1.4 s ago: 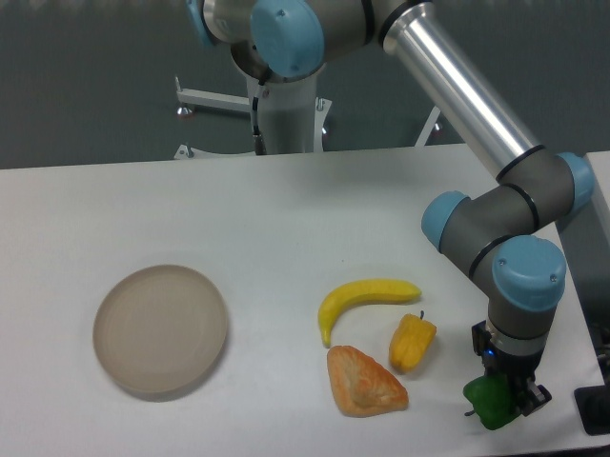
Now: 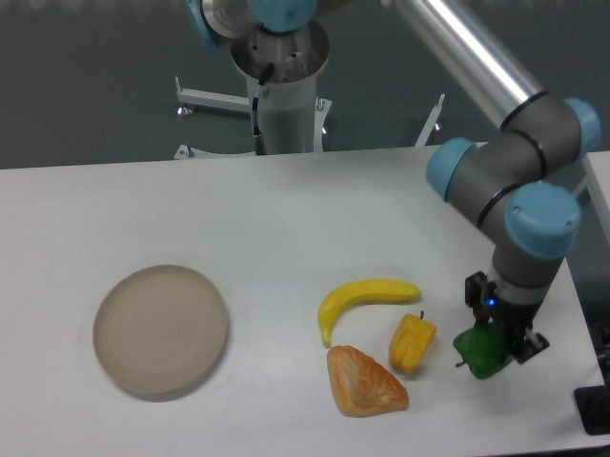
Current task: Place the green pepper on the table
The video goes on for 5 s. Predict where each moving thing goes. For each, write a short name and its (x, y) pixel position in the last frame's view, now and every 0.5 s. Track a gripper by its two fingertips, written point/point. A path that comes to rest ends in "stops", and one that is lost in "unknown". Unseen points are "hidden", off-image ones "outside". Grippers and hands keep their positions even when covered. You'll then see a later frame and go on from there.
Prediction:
green pepper: (481, 350) (473, 289) (461, 249) (447, 240) (439, 237) (432, 235) (427, 236) (423, 237) stops
gripper: (495, 347)/(489, 340) (492, 283)/(486, 277) (471, 237)/(467, 231) (458, 238)/(454, 232) (448, 234)/(443, 228) (442, 234)/(436, 228) (433, 236)/(427, 230) (432, 236)/(426, 230) (430, 238)/(423, 231) stops

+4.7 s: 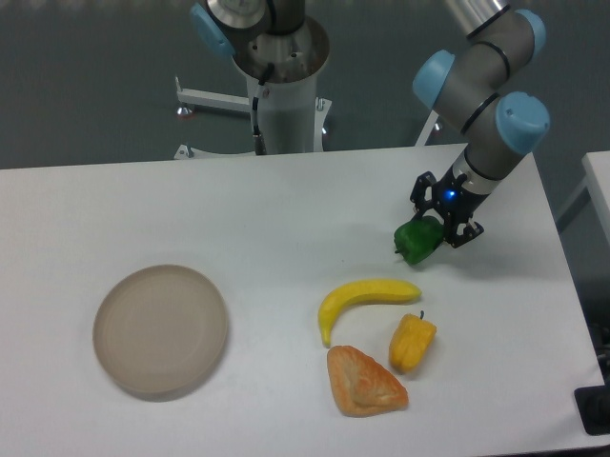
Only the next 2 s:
gripper: (430, 240)/(421, 230) (434, 243)/(419, 226) (437, 245)/(418, 224) (446, 249)/(417, 217) (471, 249)/(438, 214)

